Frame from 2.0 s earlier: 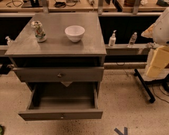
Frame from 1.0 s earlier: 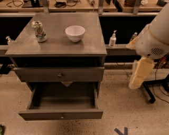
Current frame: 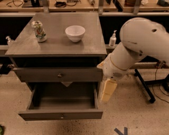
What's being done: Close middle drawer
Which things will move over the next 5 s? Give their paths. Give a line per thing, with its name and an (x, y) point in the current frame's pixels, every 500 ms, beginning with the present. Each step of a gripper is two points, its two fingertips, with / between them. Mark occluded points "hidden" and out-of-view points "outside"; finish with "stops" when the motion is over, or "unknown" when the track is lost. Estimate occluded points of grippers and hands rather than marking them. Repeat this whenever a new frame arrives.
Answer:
robot gripper: (97, 66)/(103, 102) (87, 77)/(91, 113) (80, 84)/(83, 120) (79, 90)/(81, 124) (77, 95)/(79, 127) (75, 98)/(76, 129) (72, 96)/(73, 128) (75, 97)/(76, 127) (77, 97)/(78, 126) (79, 97)/(79, 126) (79, 99)/(79, 120)

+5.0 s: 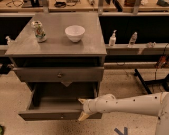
gray wooden drawer: (63, 102) (63, 102) (63, 101) (63, 100) (63, 99) (63, 97) (64, 96) stops
robot gripper: (79, 99)/(79, 120) (79, 99)/(79, 116) (79, 98)/(79, 114) (80, 96)/(79, 111) (80, 93)/(79, 108) (81, 89)/(79, 105) (81, 87)/(79, 103) (81, 87)/(79, 102) (81, 89)/(79, 103) (79, 95)/(78, 107) (75, 104)/(75, 107)

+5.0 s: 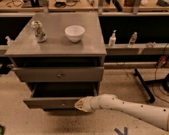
gray wooden drawer: (64, 96) (64, 96) (64, 96) (64, 96) (64, 96) (64, 96) (64, 95) (64, 94) (64, 93) (64, 92) (64, 91)
robot gripper: (75, 104)/(75, 107) (74, 108)/(74, 110) (73, 109)/(73, 111) (72, 111)/(72, 113) (73, 110)/(73, 112) (74, 108)/(74, 110) (75, 106)/(75, 108) (75, 105)/(75, 107) (74, 103)/(74, 105) (74, 101)/(74, 103) (74, 99)/(74, 101)

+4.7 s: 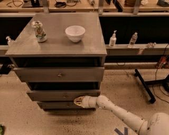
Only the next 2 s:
robot gripper: (74, 100)/(74, 102) (74, 99)/(74, 101) (74, 97)/(74, 99) stops

